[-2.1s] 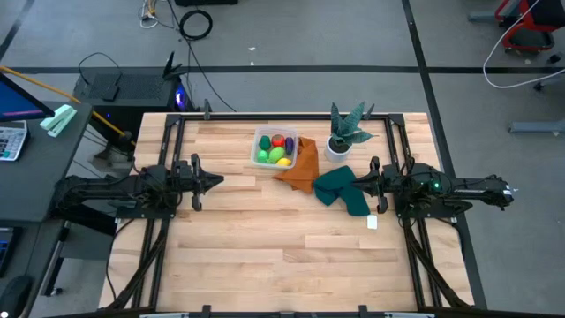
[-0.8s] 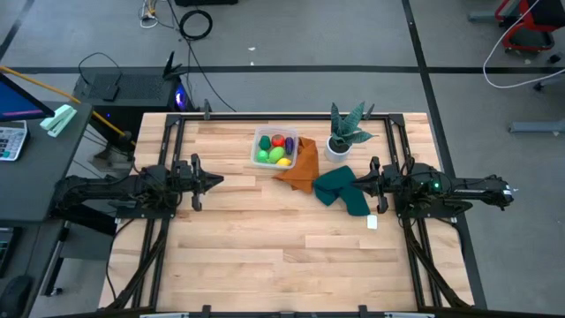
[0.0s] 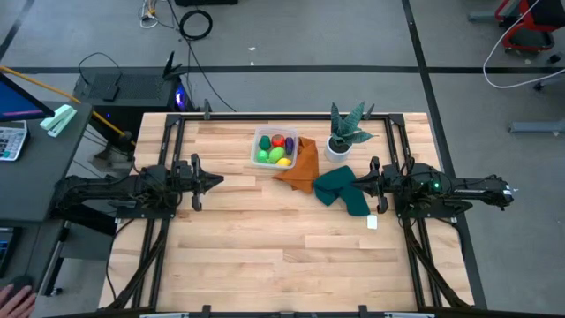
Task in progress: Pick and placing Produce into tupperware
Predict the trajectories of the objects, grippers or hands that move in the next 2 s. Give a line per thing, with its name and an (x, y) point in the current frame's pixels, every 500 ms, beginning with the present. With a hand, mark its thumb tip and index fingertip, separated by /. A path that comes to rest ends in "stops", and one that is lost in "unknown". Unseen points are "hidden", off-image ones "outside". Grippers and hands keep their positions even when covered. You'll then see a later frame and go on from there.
black computer mouse: (15, 297) (16, 285) (15, 287) (14, 289) (12, 292)
human hand: (0, 299)/(11, 285) (0, 296)/(5, 276) (0, 298)/(5, 278) stops

